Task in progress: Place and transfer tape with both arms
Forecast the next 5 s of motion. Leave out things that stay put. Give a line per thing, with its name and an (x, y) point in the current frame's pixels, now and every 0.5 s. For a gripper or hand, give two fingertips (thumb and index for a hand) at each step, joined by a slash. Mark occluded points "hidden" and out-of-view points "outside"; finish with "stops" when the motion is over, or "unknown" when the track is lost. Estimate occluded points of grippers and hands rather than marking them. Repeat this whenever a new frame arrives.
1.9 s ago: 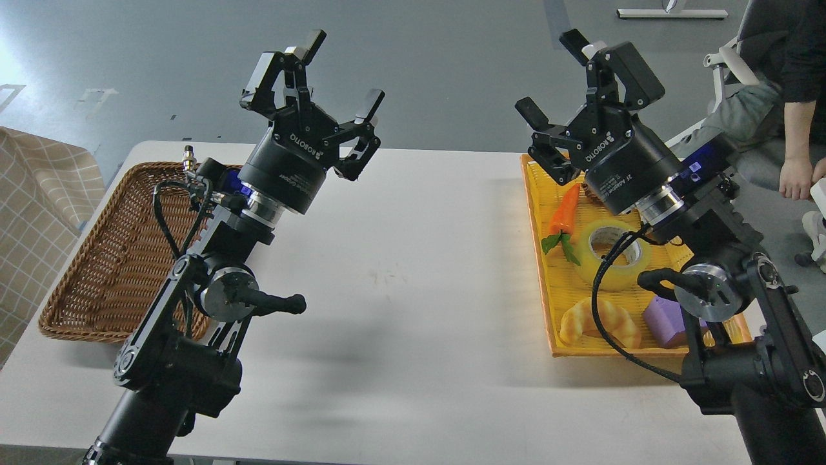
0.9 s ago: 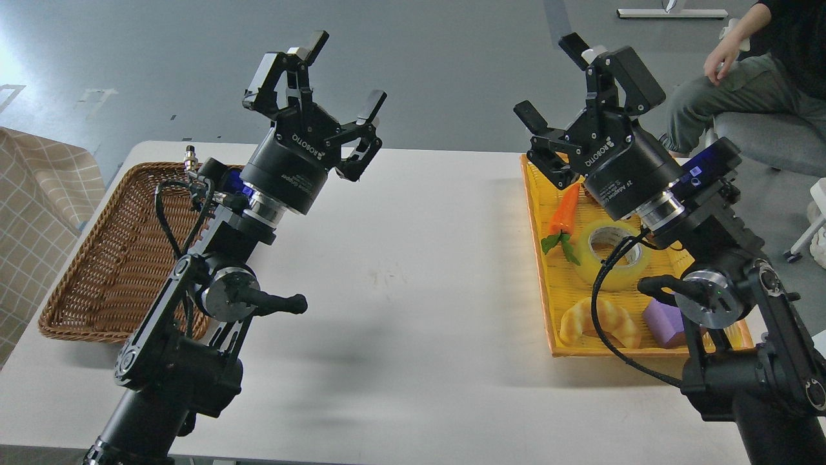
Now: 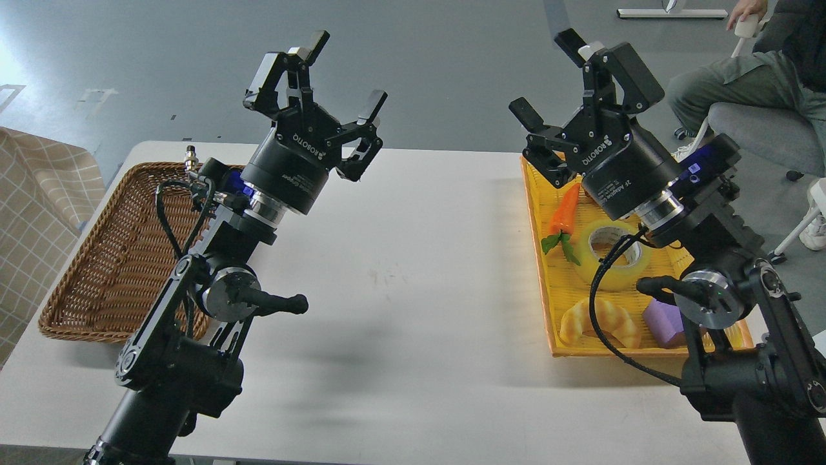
human hand: (747, 19)/(731, 28) (750, 18)/(734, 25) (751, 22)/(737, 31) (770, 38)/(756, 47) (790, 54)/(774, 62) (806, 68)/(790, 76) (807, 70)/(791, 78) (807, 62)/(792, 70) (812, 49)/(797, 56) (816, 53)/(803, 59) (813, 57)/(799, 63)
robot's left gripper: (322, 34)/(377, 89) (323, 32)/(378, 87) (323, 32)/(378, 86) (325, 33)/(381, 88) (324, 32)/(379, 87) (325, 39)/(379, 92) (317, 35)/(373, 88) (331, 48)/(382, 102) stops
robot's right gripper: (563, 33)/(517, 97) (562, 28)/(515, 92) (570, 25)/(521, 90) (577, 23)/(527, 88) (583, 17)/(531, 82) (609, 4)/(550, 71) outside/(559, 64) (607, 3)/(551, 69) outside/(550, 62) (609, 1)/(552, 68) (605, 15)/(551, 80)

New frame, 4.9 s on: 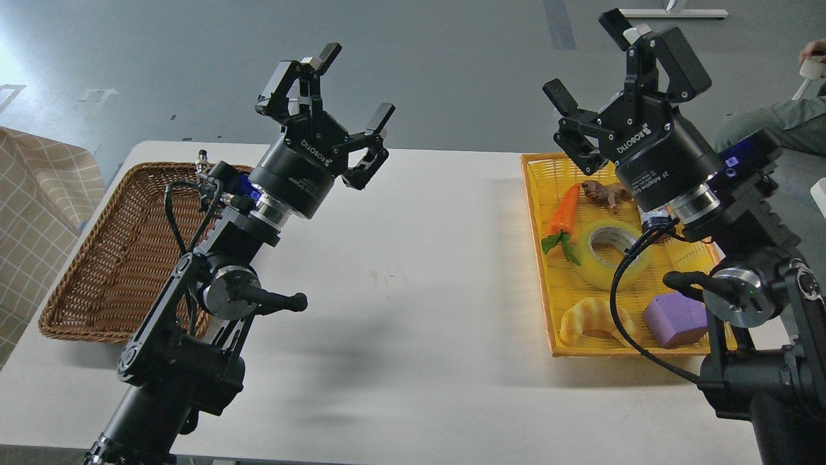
robot's right gripper: (607, 13)/(552, 78) (629, 57)/(616, 109) (631, 124)/(666, 147) (663, 161)/(705, 180) (631, 218)/(673, 233) (622, 229)/(669, 235) (620, 237)/(666, 241) (623, 237)/(665, 238) (618, 234)/(659, 235) (616, 242)/(646, 241) (617, 242)/(642, 241)

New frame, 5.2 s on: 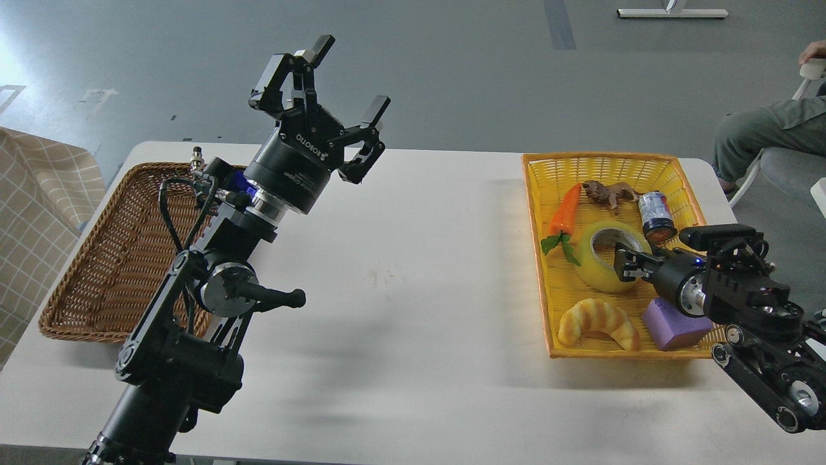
yellow tape roll: (610, 256) (607, 261) (608, 258) (611, 250) (619, 231) (574, 178) (477, 196) (422, 230) (400, 254) (399, 259) (401, 270)
robot's right gripper: (615, 251)/(641, 250) (615, 252)/(632, 251) (619, 247)/(631, 246) (624, 245)/(637, 244) (641, 225)/(649, 225) (604, 177)/(611, 176) (486, 168)/(492, 167) (439, 221)/(445, 220) (415, 241)/(421, 239) (413, 244)/(418, 241) (414, 257)/(420, 254)

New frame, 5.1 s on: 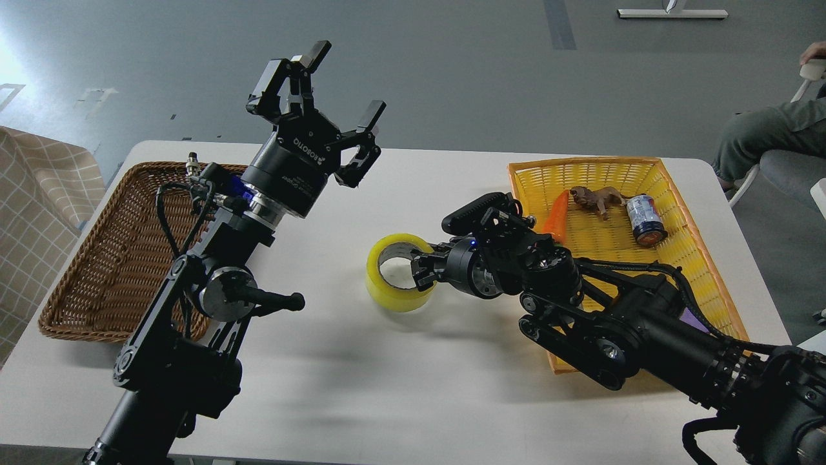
human hand: (813, 58)/(800, 65) (809, 62)/(796, 70) (807, 65)/(793, 72) (811, 65)/(798, 71) (813, 65)/(800, 72) (811, 70)/(796, 76) (811, 68)/(797, 75) (808, 68)/(792, 74) (809, 69)/(795, 73) (815, 72)/(803, 71) (820, 75)/(809, 70)
robot's left gripper: (324, 44)/(376, 99) (319, 40)/(372, 95) (319, 40)/(372, 95) (318, 40)/(371, 95) (322, 44)/(373, 98) (354, 53)/(396, 110) (344, 57)/(390, 111) (347, 54)/(393, 108) (346, 34)/(395, 90) (347, 21)/(402, 78) (363, 34)/(411, 90)
robot's right gripper: (415, 257)/(421, 254) (417, 264)/(424, 260) (414, 271)/(430, 263) (407, 267)/(445, 248) (413, 158)/(461, 159) (481, 50)/(490, 102) outside/(554, 59) outside/(581, 65) outside/(593, 55) outside/(584, 46) outside/(582, 48)

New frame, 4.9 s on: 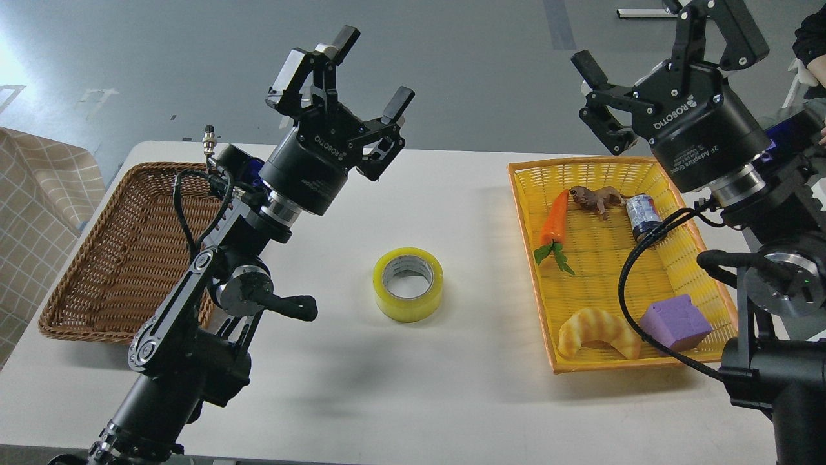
robot's left gripper: (353, 31)/(405, 87) (362, 25)/(410, 83) (340, 14)/(392, 71) (418, 56)/(416, 102) (441, 140)/(405, 150) (424, 183)/(382, 172) (391, 230)/(348, 210) (395, 241)/(352, 223) (411, 257)/(368, 238) (406, 263)/(372, 249) (400, 269)/(372, 259)
robot's right gripper: outside/(582, 48) outside/(580, 50) outside/(580, 56) outside/(580, 59) outside/(580, 55) outside/(582, 52) outside/(583, 50) outside/(584, 57) outside/(584, 63) (650, 7)/(587, 76) (655, 13)/(594, 81)

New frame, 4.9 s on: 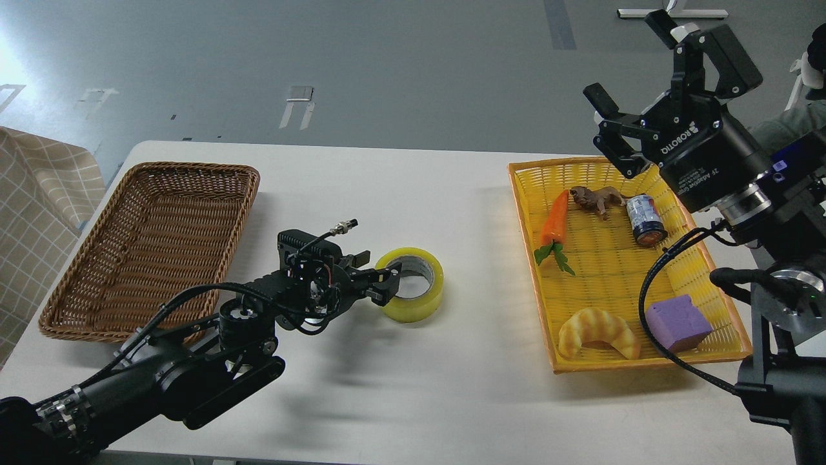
yellow tape roll: (408, 284) (408, 284) (408, 280) (411, 244) (328, 176) (202, 166) (147, 209) (149, 228) (158, 230) (179, 236) (181, 236)
robot's left gripper: (399, 266)/(372, 256) (398, 268)/(379, 262) (393, 262)/(386, 260) (399, 241)/(392, 238) (334, 143)/(325, 139) (158, 137)/(148, 135) (107, 196)/(97, 195) (131, 215)/(121, 213) (142, 215)/(123, 212) (156, 226)/(116, 221) (191, 132)/(156, 142)
robot's right gripper: (654, 13)/(593, 81) (656, 22)/(597, 89) (655, 24)/(596, 91) (652, 32)/(594, 98) (653, 27)/(594, 94) (651, 27)/(592, 93) (644, 26)/(587, 93) stops

